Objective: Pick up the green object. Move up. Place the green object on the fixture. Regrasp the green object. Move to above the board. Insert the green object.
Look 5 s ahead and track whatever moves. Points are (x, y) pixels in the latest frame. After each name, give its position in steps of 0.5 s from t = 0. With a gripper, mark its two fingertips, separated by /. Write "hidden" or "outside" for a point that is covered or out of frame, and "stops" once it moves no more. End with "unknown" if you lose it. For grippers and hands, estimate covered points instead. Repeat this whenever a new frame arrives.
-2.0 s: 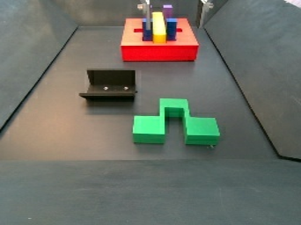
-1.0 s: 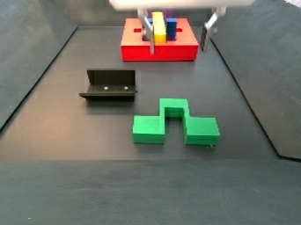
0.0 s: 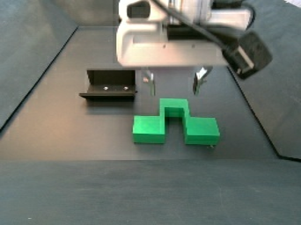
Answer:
green arch-shaped block: (175, 124) (176, 124) (176, 124) (176, 123) (175, 121) (175, 120) (174, 115) (176, 103) (169, 91) (159, 80) (143, 73)
gripper: (152, 92)/(191, 93) (152, 104)/(189, 105) (152, 108)/(188, 108) (162, 110)/(178, 110) (163, 109)/(179, 109) (163, 107)/(179, 107) (162, 103)/(178, 103) (163, 89)/(180, 89) (157, 79)/(174, 82) (147, 64)/(165, 68) (134, 54)/(152, 58)

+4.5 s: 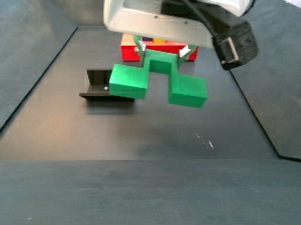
green arch-shaped block: (159, 80) (143, 73) (126, 65) (114, 61) (109, 56) (108, 55) (107, 61) (105, 67) (103, 71) (106, 75) (107, 76)
gripper: (147, 64)/(165, 68) (134, 54)/(152, 58) (116, 46)/(135, 50) (104, 42)/(123, 45) (101, 35)/(119, 38) (103, 33)/(121, 37) (102, 42)/(118, 46) (98, 45)/(113, 48) (98, 51)/(113, 53) (100, 54)/(115, 56) (87, 46)/(123, 51)

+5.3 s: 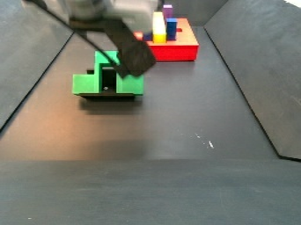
gripper: (84, 35)/(121, 39) (83, 22)/(120, 24) (87, 17)/(122, 15) (92, 15)/(126, 11) (98, 12)/(131, 9) (102, 8)/(135, 5) (107, 11)/(140, 7) (109, 14)/(142, 8) (93, 13)/(127, 12) (83, 16)/(117, 20) (87, 31)/(120, 31)

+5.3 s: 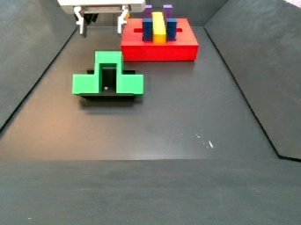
green arch-shaped block: (108, 77) (108, 77) (108, 77) (108, 77) (108, 77) (108, 76) (108, 76) (108, 76) (108, 68) (99, 25) hidden
gripper: (84, 35)/(118, 35) (86, 44)/(121, 43) (93, 52)/(127, 50) (94, 56)/(127, 55) (90, 62)/(124, 61) (98, 62)/(118, 61) (100, 62)/(115, 61) (101, 61)/(116, 61) (102, 61)/(117, 60) (91, 10)/(109, 9) outside

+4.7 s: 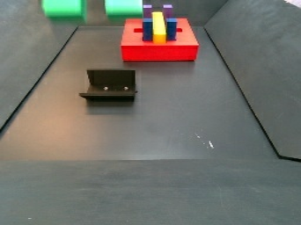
green arch-shaped block: (93, 1) hidden hidden hidden hidden hidden (147, 0) (147, 1) (150, 3) (155, 3) (160, 5)

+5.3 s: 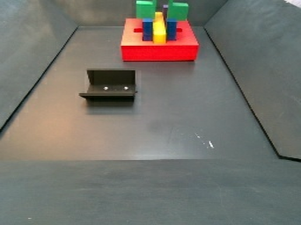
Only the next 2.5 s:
green arch-shaped block: (162, 7) (160, 9) (158, 14) (158, 18) (158, 21) (158, 25)
gripper: outside outside outside (151, 3)/(163, 3) (152, 5)/(164, 5) (150, 16)/(162, 16)

